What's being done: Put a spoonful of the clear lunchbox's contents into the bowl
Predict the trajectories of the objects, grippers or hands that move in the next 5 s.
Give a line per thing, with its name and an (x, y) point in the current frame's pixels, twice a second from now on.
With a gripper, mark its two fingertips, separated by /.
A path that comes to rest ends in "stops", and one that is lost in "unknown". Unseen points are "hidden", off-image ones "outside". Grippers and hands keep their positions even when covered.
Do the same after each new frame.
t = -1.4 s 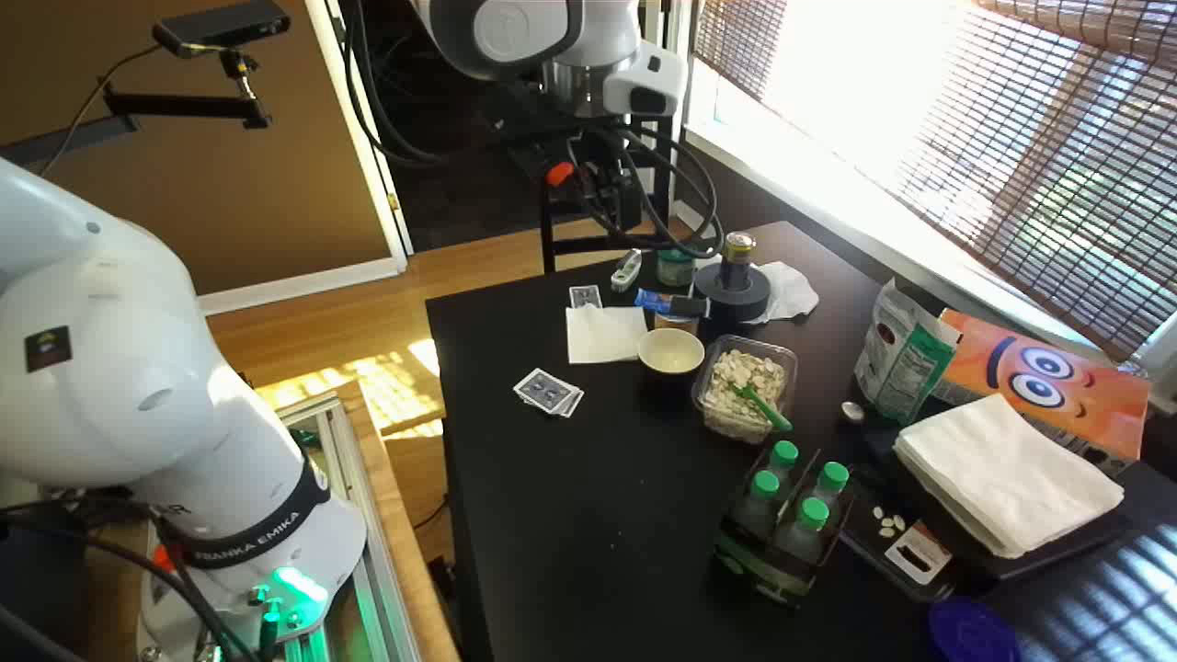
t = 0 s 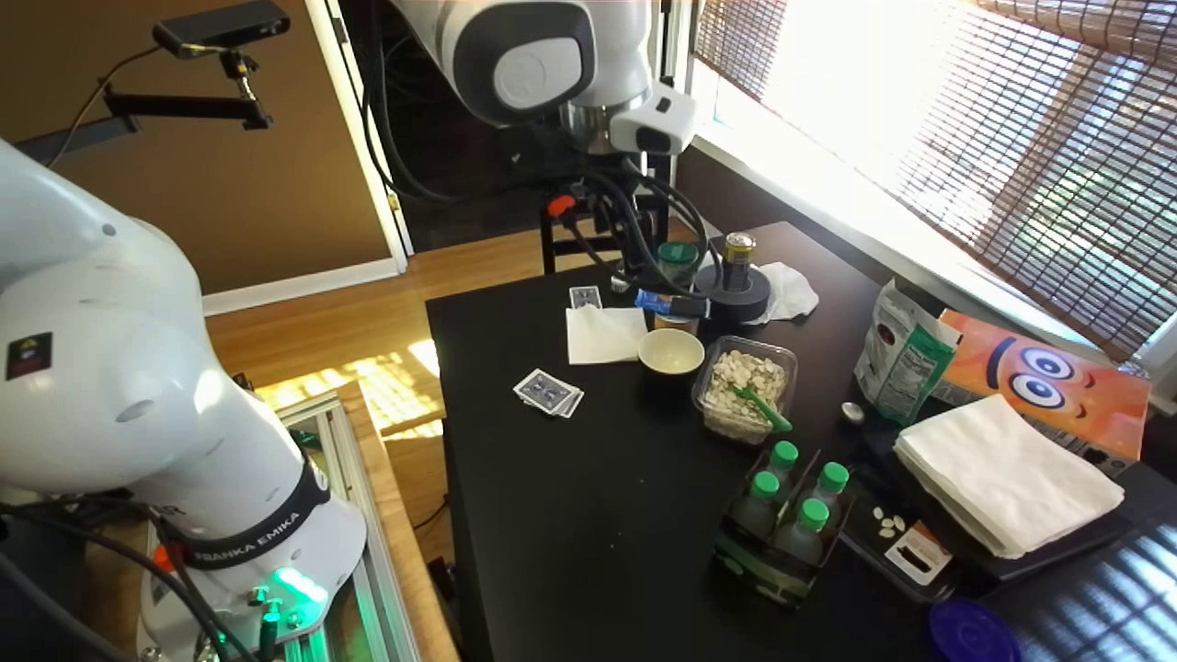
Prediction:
gripper: (634, 273)/(607, 233) (662, 351)/(645, 308) (678, 358)/(661, 315) (731, 393)/(719, 347) (735, 393)/(724, 348) (742, 389)/(728, 344) (812, 391)/(783, 344) (844, 435)/(808, 384) (822, 427)/(780, 380) (801, 428)/(760, 382) (806, 453)/(764, 408)

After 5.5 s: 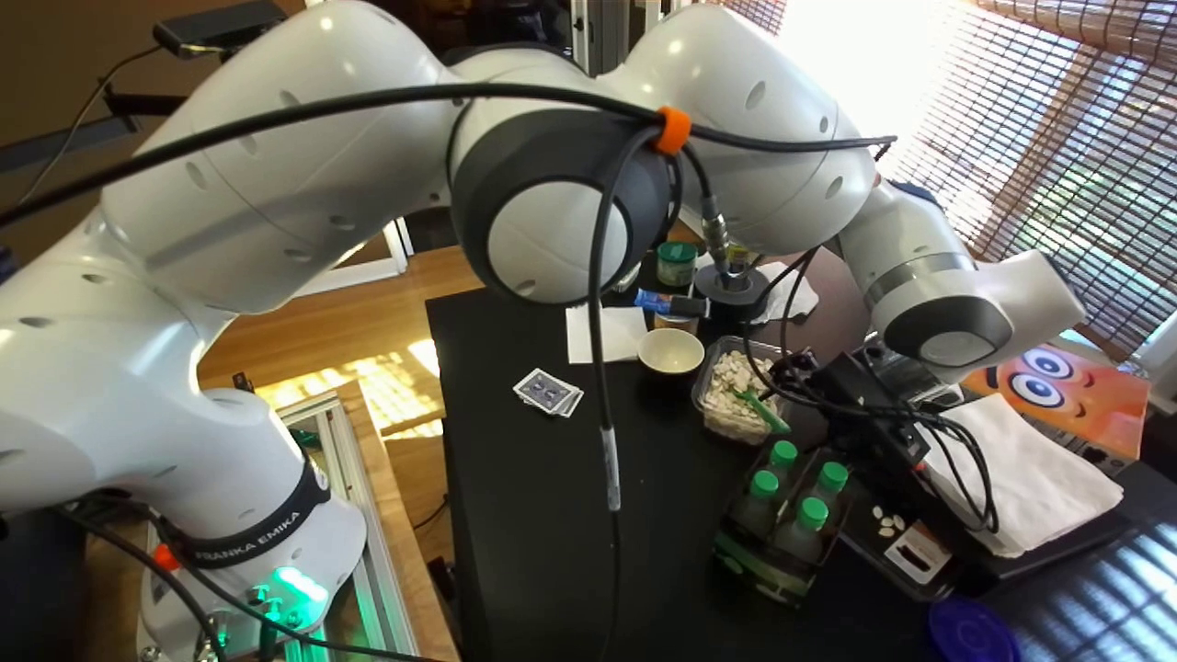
green plastic spoon: (760, 405) (760, 405) (760, 405) (760, 405) (760, 405) (761, 399) (796, 397) (805, 396) (813, 395) (810, 397) (783, 396)
clear lunchbox with pale food: (745, 388) (745, 388) (745, 388) (745, 388) (745, 388) (743, 384) (771, 390) stops
gripper: (803, 451)/(762, 403) (785, 458)/(747, 410) (779, 462)/(743, 412) (770, 457)/(739, 410) (761, 443)/(743, 413) (760, 435)/(751, 420) (762, 420)/(758, 414) (775, 415)/(771, 408) (790, 421)/(786, 415) (791, 430)/(785, 425) (745, 423)/(740, 417)

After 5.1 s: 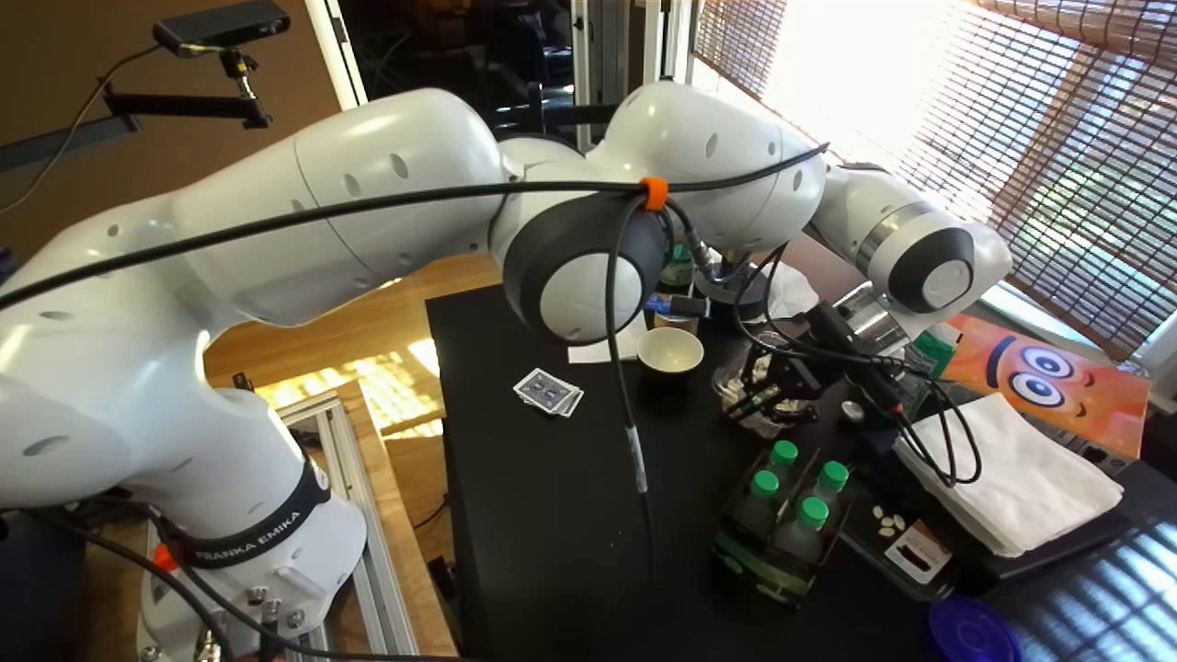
clear lunchbox with pale food: (763, 390) (772, 391) (781, 391) (788, 392) stops
gripper: (733, 423)/(729, 417) (720, 422)/(716, 415) (735, 422)/(732, 416) (743, 424)/(739, 416) (770, 435)/(759, 413) (811, 438)/(796, 389) (819, 418)/(818, 359) (788, 414)/(790, 353) (758, 421)/(757, 362) (766, 430)/(761, 372) (764, 430)/(753, 372)

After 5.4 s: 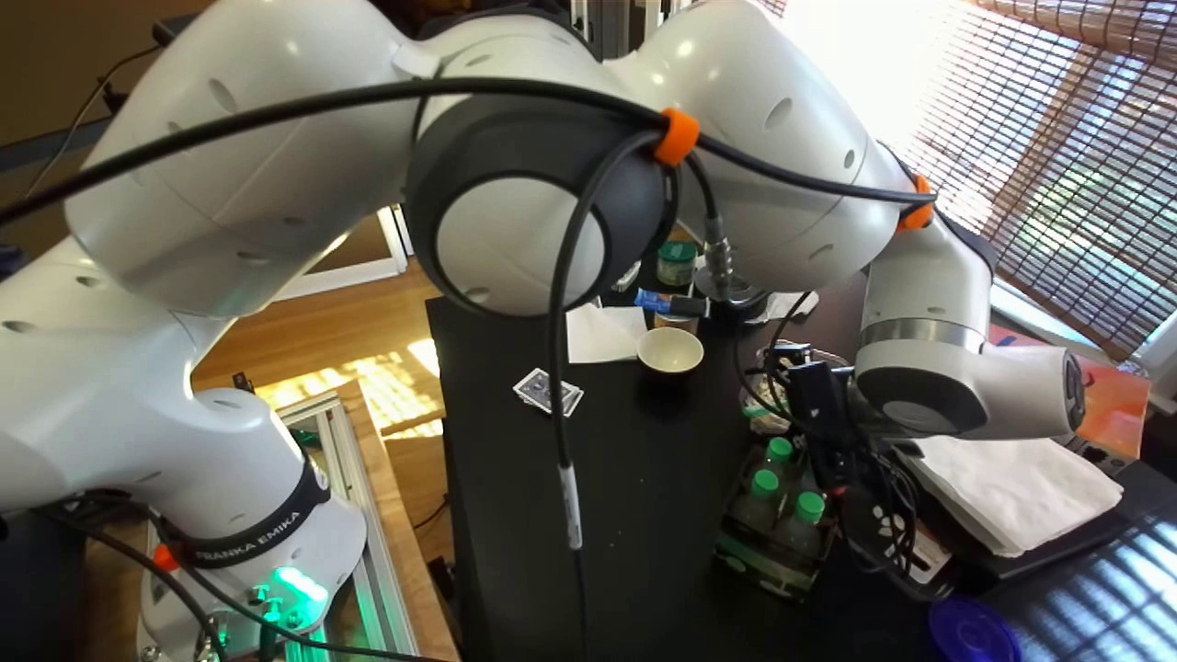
green plastic spoon: (780, 405) (781, 403) (782, 402) (784, 399) (798, 386) (801, 364) (771, 365) (754, 370) (787, 385) (789, 379) (750, 371)
clear lunchbox with pale food: (794, 392) (796, 390) (797, 388) (796, 386) (791, 383) (791, 383) (791, 383) (791, 383) (794, 383) (806, 386) (771, 381)
gripper: (762, 436)/(747, 379) (757, 436)/(742, 387) (754, 427)/(744, 399) (752, 416)/(750, 410) (777, 406)/(774, 400) (774, 381)/(769, 376) (753, 384)/(748, 378) (720, 389)/(717, 382) (772, 405)/(769, 399) (771, 399)/(767, 394) (719, 390)/(715, 384)

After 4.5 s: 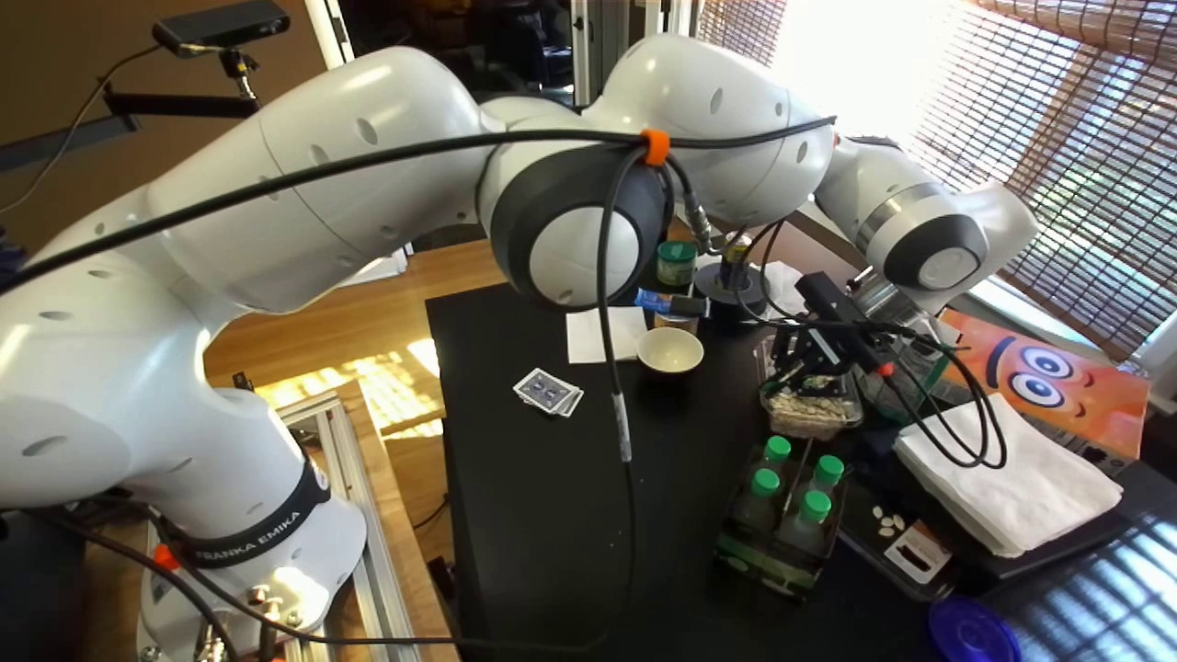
green plastic spoon: (789, 379) (748, 371) (735, 361) (737, 355) (741, 352) (743, 344) (743, 342) hidden hidden hidden hidden
clear lunchbox with pale food: (807, 386) (769, 381) (758, 370) (761, 359) stops
gripper: (768, 399)/(764, 393) (717, 389)/(713, 384) (710, 373)/(708, 367) (711, 360)/(710, 354) (707, 349)/(707, 344) (710, 338)/(712, 332) (712, 331)/(714, 325) (718, 329)/(719, 323) (708, 328)/(709, 322) (709, 321)/(710, 315) (726, 290)/(727, 283)

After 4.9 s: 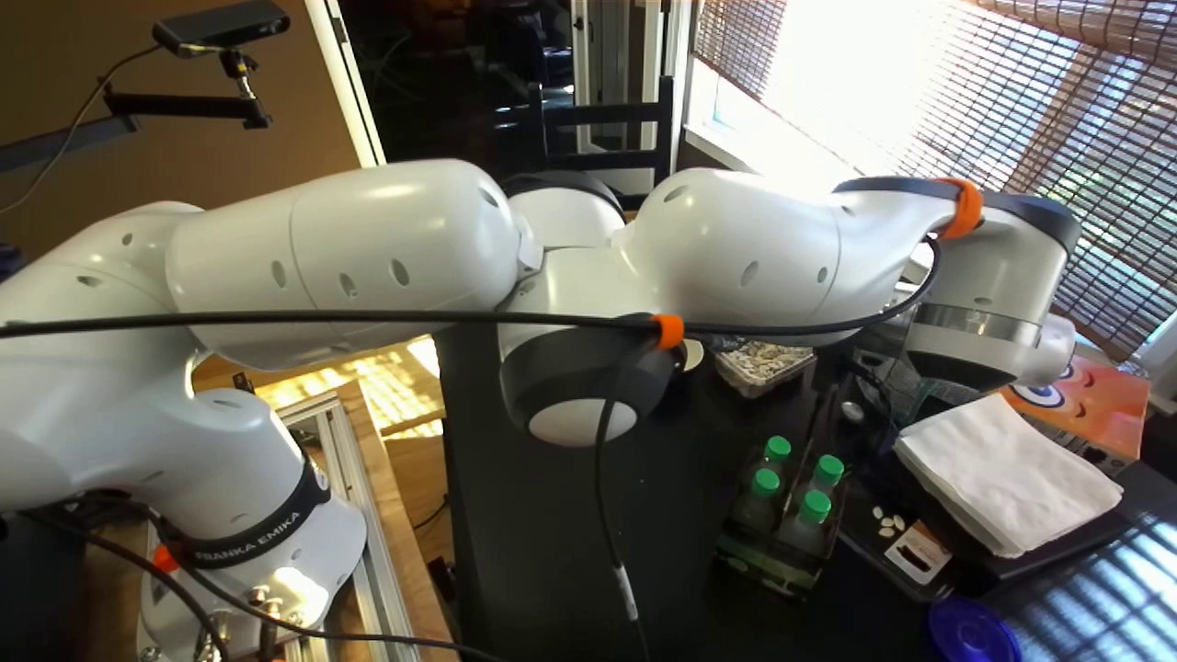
gripper: (724, 294)/(725, 288) (741, 256)/(743, 249) (745, 235)/(747, 228) (745, 238)/(747, 231) (755, 241)/(756, 234) (737, 206)/(740, 198) (728, 201)/(730, 193) (727, 201)/(730, 193) (707, 210)/(709, 202) (663, 238)/(665, 231) (611, 250)/(613, 242)

